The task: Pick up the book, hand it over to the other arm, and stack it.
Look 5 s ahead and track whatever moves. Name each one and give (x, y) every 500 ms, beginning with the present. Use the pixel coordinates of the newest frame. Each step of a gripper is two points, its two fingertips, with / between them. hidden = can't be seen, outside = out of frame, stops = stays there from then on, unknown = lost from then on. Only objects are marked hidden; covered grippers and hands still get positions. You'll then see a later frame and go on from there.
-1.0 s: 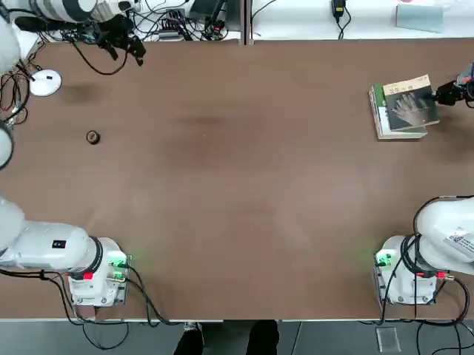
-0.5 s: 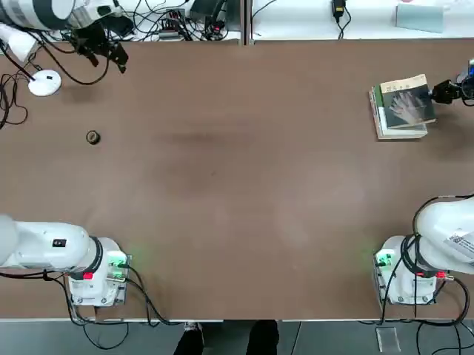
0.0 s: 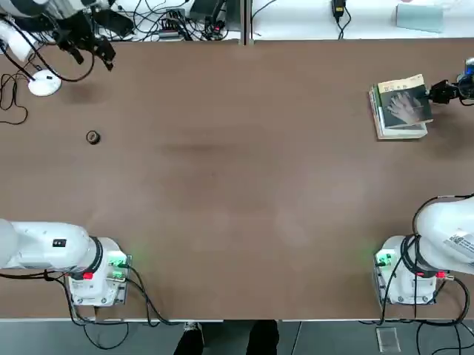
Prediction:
left gripper: (81, 63)/(110, 70) (66, 40)/(96, 46) (63, 39)/(93, 45) (63, 38)/(93, 44) (65, 38)/(94, 44) stops
right gripper: (424, 94)/(425, 97) (421, 95)/(422, 97) (418, 96)/(417, 99) (417, 98)/(416, 101) (419, 96)/(414, 102) (424, 94)/(424, 104) (428, 93)/(433, 106) (429, 92)/(435, 105) (429, 84)/(438, 96) (429, 75)/(443, 85) (432, 73)/(452, 76)

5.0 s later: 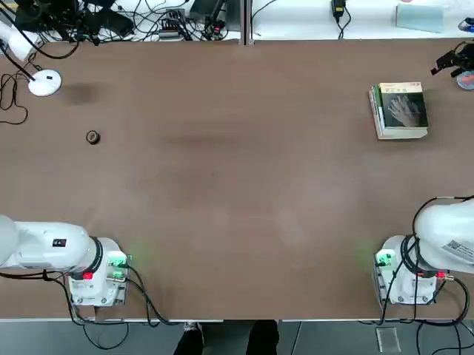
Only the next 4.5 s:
right gripper: (432, 73)/(452, 76) (435, 69)/(458, 68) (429, 61)/(453, 61) (410, 53)/(435, 56) (398, 45)/(426, 50) (397, 37)/(426, 43) (412, 29)/(444, 33) (428, 19)/(463, 21) stops

